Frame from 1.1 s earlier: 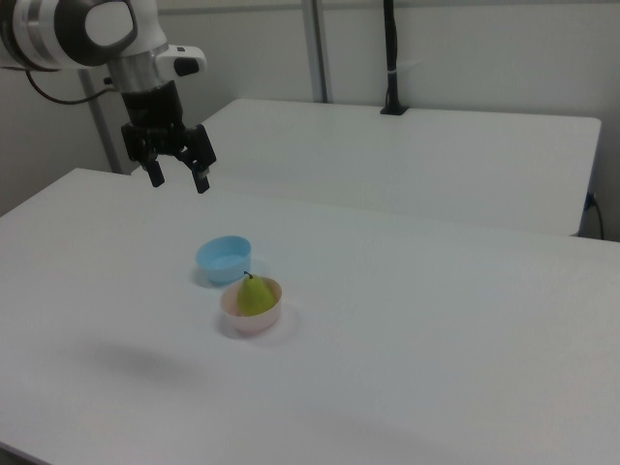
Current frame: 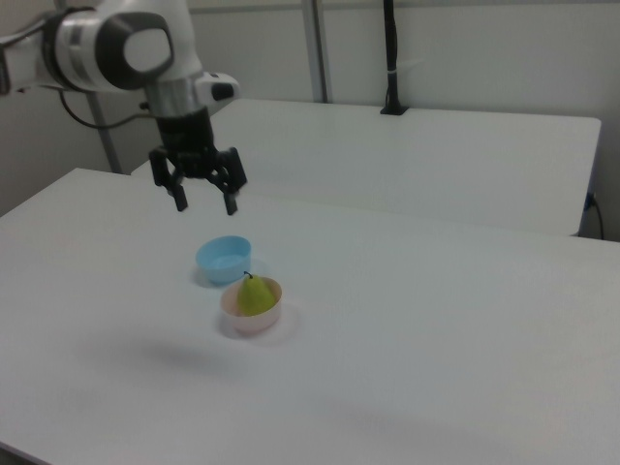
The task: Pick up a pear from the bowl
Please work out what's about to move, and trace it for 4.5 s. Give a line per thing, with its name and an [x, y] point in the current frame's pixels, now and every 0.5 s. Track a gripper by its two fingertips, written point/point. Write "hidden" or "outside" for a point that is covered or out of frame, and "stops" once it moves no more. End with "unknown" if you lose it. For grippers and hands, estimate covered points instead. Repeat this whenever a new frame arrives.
green pear: [255, 296] [255, 296] [255, 296] [255, 296] [254, 295] [281, 299] [312, 305] [342, 310] [348, 321] [353, 329]
gripper: [233, 213]/[187, 211] [264, 258]/[221, 255] [275, 283]/[236, 280] [271, 297]/[236, 294] [269, 296]/[238, 294] [258, 274]/[227, 272] [297, 270]/[265, 267] [356, 309]/[323, 305] [372, 321]/[330, 316] [351, 281]/[308, 278]

